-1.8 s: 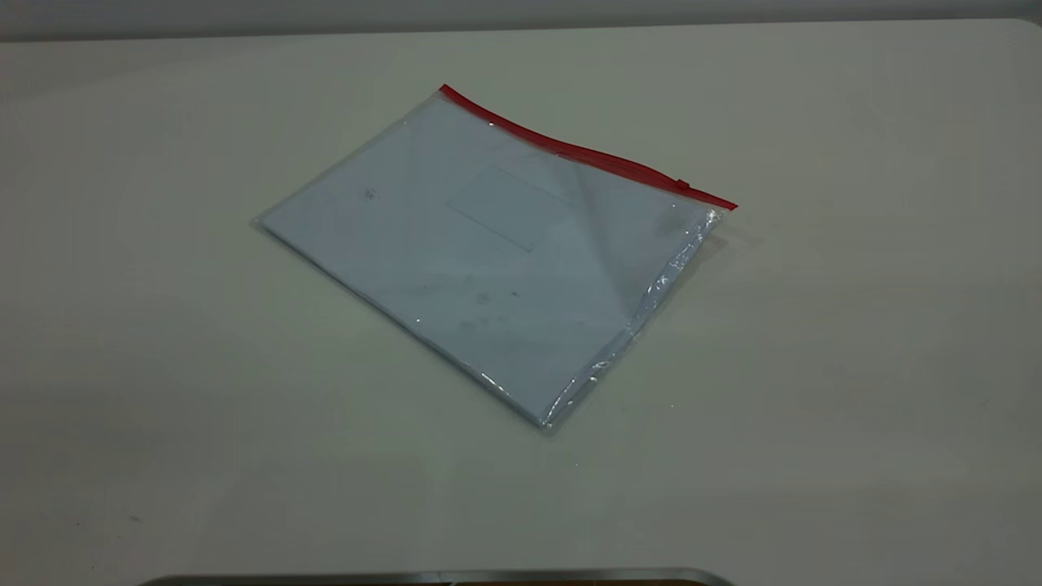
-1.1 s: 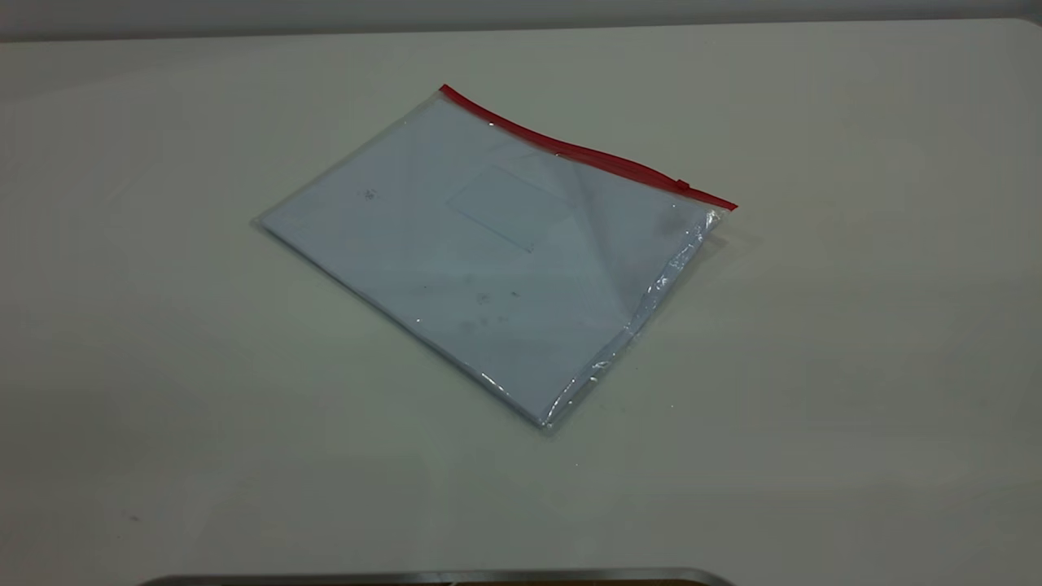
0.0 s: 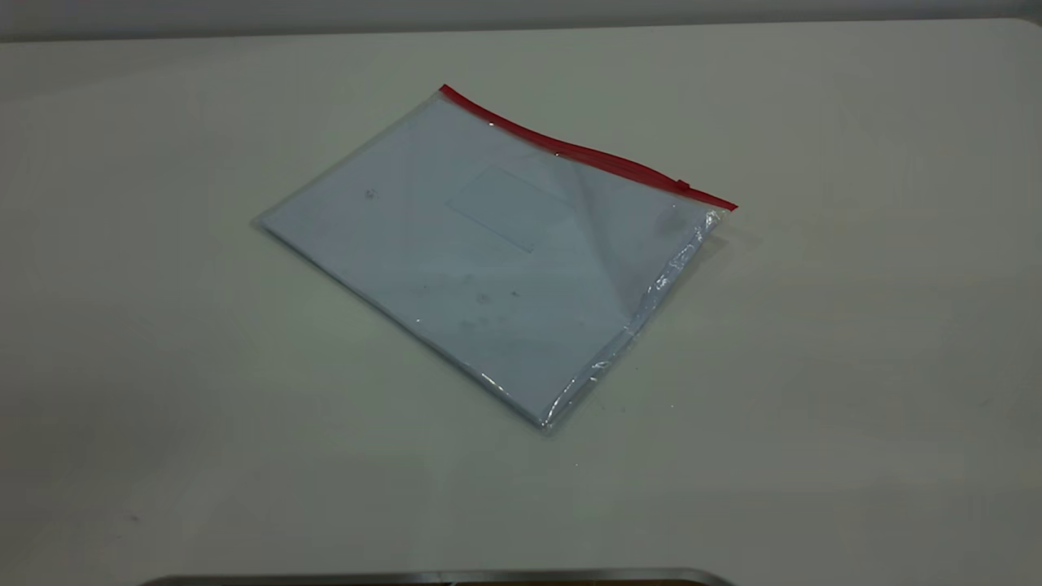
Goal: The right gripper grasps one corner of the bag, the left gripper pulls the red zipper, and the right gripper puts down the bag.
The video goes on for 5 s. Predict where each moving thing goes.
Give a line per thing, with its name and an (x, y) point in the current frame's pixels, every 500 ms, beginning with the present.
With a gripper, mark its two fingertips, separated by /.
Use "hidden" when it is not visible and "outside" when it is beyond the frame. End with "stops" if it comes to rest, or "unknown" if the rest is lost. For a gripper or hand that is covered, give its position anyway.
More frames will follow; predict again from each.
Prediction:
clear plastic document bag with red zipper: (497, 247) (497, 247) (497, 247) (497, 247) (497, 247) (497, 247) (467, 262) (467, 328) (454, 302) (424, 290) (408, 291)
robot's left gripper: outside outside outside outside outside outside outside outside outside (406, 42)/(426, 33) (492, 90)/(506, 92)
robot's right gripper: outside outside (960, 131)/(1030, 139) (762, 177)/(807, 193) (709, 217)/(744, 232) (668, 220)/(700, 237) (661, 227)/(671, 233) (630, 318)/(632, 319) (607, 150)/(608, 150) (551, 160)/(552, 160) (533, 167)/(534, 166)

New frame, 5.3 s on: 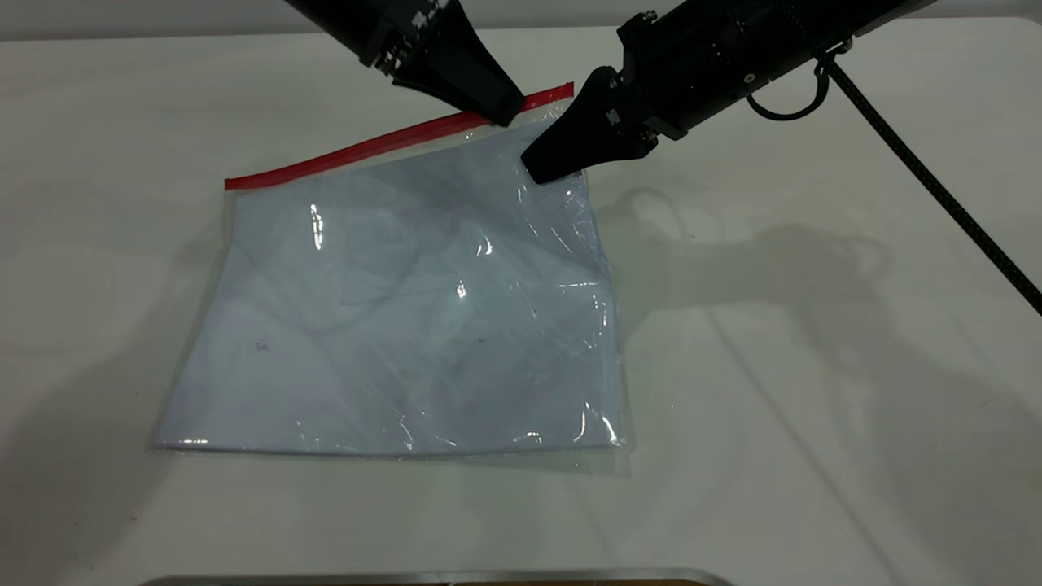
clear plastic document bag with red zipper: (404, 293) (404, 293) (416, 282) (428, 271) (459, 240) (483, 209) (492, 204) (513, 224) (535, 251) (544, 263) (544, 263)
robot's left gripper: (507, 111)/(520, 113) (522, 116)/(530, 117) (526, 115)/(528, 115) (517, 93)/(518, 93) (473, 82)/(474, 82) (337, 102)/(339, 102) (261, 128)/(263, 127) (241, 132)/(245, 131) outside outside outside
robot's right gripper: (533, 166)/(534, 165) (533, 166)/(534, 165) (534, 165)/(535, 165) (548, 136)/(549, 135) (587, 90)/(588, 90) (632, 62)/(634, 62) (637, 52)/(638, 52) (642, 54)/(643, 54) (671, 120)/(689, 120) (763, 145)/(805, 145) (856, 72)/(904, 81)

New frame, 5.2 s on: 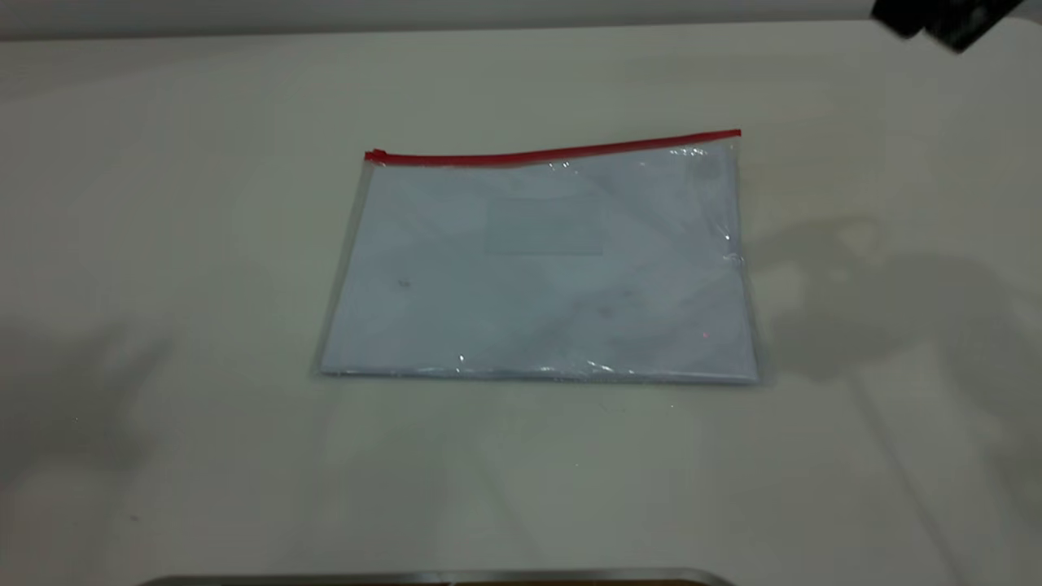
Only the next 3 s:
robot's right gripper: (896, 21)/(946, 36) outside outside outside outside outside outside

